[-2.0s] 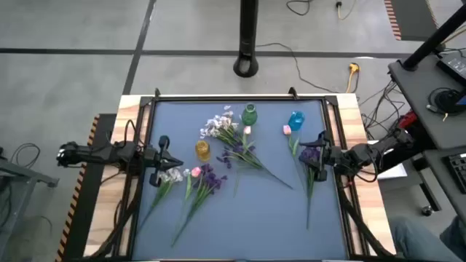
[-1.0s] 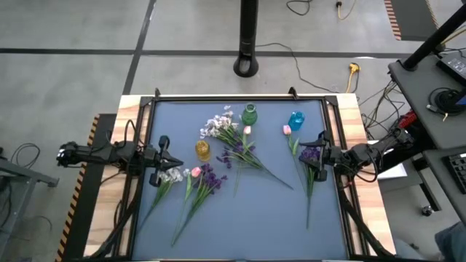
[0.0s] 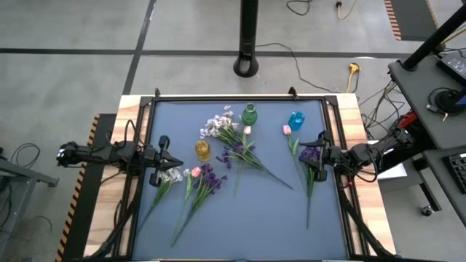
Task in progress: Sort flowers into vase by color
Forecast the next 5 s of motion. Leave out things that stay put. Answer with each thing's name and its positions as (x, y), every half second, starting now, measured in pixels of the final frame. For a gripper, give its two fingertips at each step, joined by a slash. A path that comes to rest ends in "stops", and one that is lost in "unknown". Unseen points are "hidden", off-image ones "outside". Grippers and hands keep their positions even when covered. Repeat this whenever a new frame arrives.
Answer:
robot's left gripper: (183, 164)/(183, 164) (183, 164)/(183, 164) (183, 164)/(183, 164) (183, 164)/(183, 164) (181, 161)/(181, 161) (172, 151)/(172, 151) (171, 141)/(171, 141) (180, 131)/(180, 131) (194, 134)/(195, 136) (198, 130)/(202, 136) (202, 130)/(205, 135)
robot's right gripper: (298, 159)/(299, 147) (298, 160)/(299, 147) (298, 160)/(299, 147) (298, 160)/(299, 147) (298, 160)/(299, 147) (299, 158)/(298, 148) (298, 148)/(300, 140) (287, 154)/(290, 145) (275, 163)/(282, 149) (262, 171)/(267, 157) (254, 173)/(258, 160)

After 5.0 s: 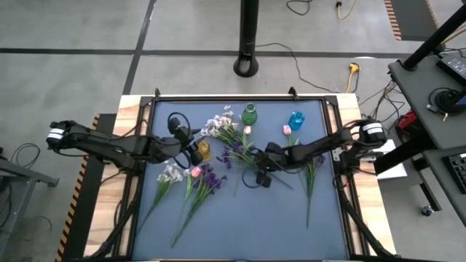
purple flower bunch: (247, 159) (247, 159) (248, 158) (249, 146) (247, 122) (271, 73) (262, 63) (258, 65) (252, 71) (246, 80) (247, 81)
robot's left gripper: (202, 130)/(205, 135) (202, 129)/(206, 135) (202, 129)/(206, 135) (202, 129)/(206, 135) (202, 129)/(206, 134) (203, 129)/(206, 134) (203, 129)/(206, 134) (203, 129)/(206, 134) (203, 129)/(206, 134) (203, 130)/(207, 135) (209, 140)/(211, 146)
robot's right gripper: (254, 173)/(258, 160) (255, 166)/(257, 159) (256, 162)/(256, 161) (261, 156)/(261, 155) (257, 134)/(257, 133) (263, 86)/(263, 86) (257, 79)/(258, 79) (255, 81)/(255, 80) (251, 84)/(255, 81) (248, 89)/(255, 83) (261, 101)/(269, 93)

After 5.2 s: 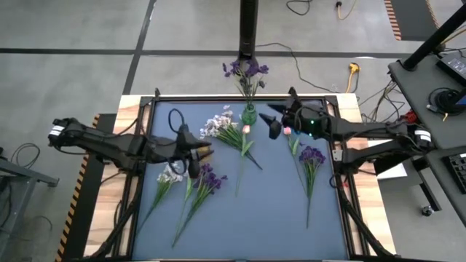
pink tulip: (187, 195) (187, 195) (187, 195) (187, 195) (187, 195) (186, 195) (186, 195) (185, 195) (188, 194) (204, 190) (220, 186)
purple flower bunch: (201, 195) (201, 195) (201, 195) (201, 195) (201, 195) (201, 195) (203, 197) (206, 200) stops
robot's left gripper: (212, 146)/(214, 152) (198, 176)/(201, 182) (187, 197)/(191, 203) (178, 193)/(186, 201) (180, 197)/(187, 205) (182, 196)/(188, 202) (185, 199)/(188, 202) (184, 200)/(184, 200) (183, 190)/(183, 190) (225, 200)/(225, 200) (232, 180)/(232, 180)
robot's right gripper: (260, 113)/(267, 104) (260, 139)/(265, 130) (263, 161)/(265, 151) (271, 172)/(273, 163) (271, 174)/(273, 165) (271, 172)/(273, 163) (271, 172)/(273, 163) (271, 173)/(273, 163) (271, 173)/(272, 163) (266, 178)/(264, 167) (255, 180)/(254, 167)

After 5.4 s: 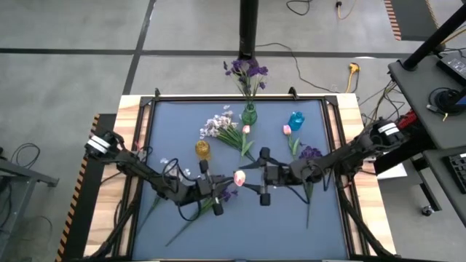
pink tulip: (232, 183) (233, 180) (236, 178) (238, 176) (267, 137) (298, 105) (303, 99) (308, 92) (307, 91) stops
robot's left gripper: (235, 179)/(235, 179) (235, 176)/(235, 176) (234, 172)/(235, 174) (229, 167)/(234, 177) (232, 185)/(235, 197) (234, 181)/(236, 193) (229, 164)/(231, 175) (221, 149)/(225, 159) stops
robot's right gripper: (239, 181)/(239, 168) (236, 179)/(236, 168) (234, 172)/(234, 171) (236, 169)/(236, 169) (267, 131)/(267, 131) (297, 99)/(297, 99) (307, 88)/(307, 88) (308, 88)/(308, 88) (307, 90)/(307, 90) (306, 91)/(308, 90) (305, 93)/(314, 90)

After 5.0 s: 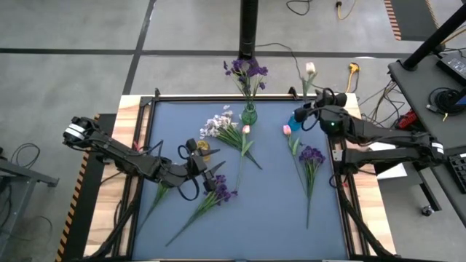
white flower bunch: (163, 187) (163, 187) (163, 187) (163, 187) (163, 187) (163, 187) (164, 188) (163, 187) (178, 183) (197, 168) (212, 152)
robot's left gripper: (220, 151)/(225, 160) (220, 158)/(225, 168) (211, 170)/(216, 180) (179, 182)/(186, 191) (162, 184)/(173, 194) (156, 187)/(167, 195) (158, 191)/(165, 195) (158, 190)/(158, 190) (170, 186)/(171, 187) (197, 165)/(198, 165) (198, 134)/(198, 135)
robot's right gripper: (305, 93)/(314, 90) (307, 100)/(321, 96) (306, 107)/(319, 101) (303, 124)/(314, 118) (299, 133)/(309, 125) (296, 135)/(306, 127) (295, 135)/(305, 127) (295, 135)/(305, 127) (295, 135)/(305, 127) (294, 135)/(303, 126) (291, 134)/(301, 126)

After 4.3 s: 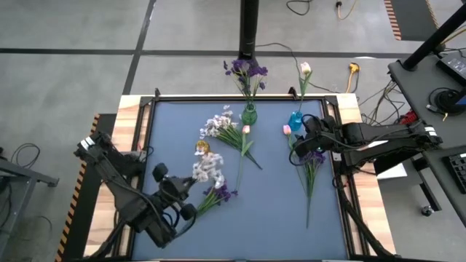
white flower bunch: (198, 177) (201, 156) (222, 146) (212, 141) (200, 130) (197, 126) (201, 128) (205, 129) stops
robot's left gripper: (196, 177)/(196, 177) (194, 142)/(195, 142) (226, 155)/(227, 155) (218, 145)/(218, 146) (195, 126)/(195, 127) (195, 128)/(197, 130) (195, 129)/(199, 134) (194, 135)/(201, 144) (194, 146)/(200, 158) (195, 161)/(200, 174) (188, 166)/(193, 177)
robot's right gripper: (295, 135)/(305, 127) (292, 134)/(301, 126) (291, 134)/(301, 125) (292, 134)/(301, 125) (292, 134)/(301, 126) (291, 134)/(301, 126) (291, 134)/(301, 126) (291, 135)/(301, 126) (292, 143)/(300, 135) (281, 160)/(289, 152) (263, 159)/(272, 151)

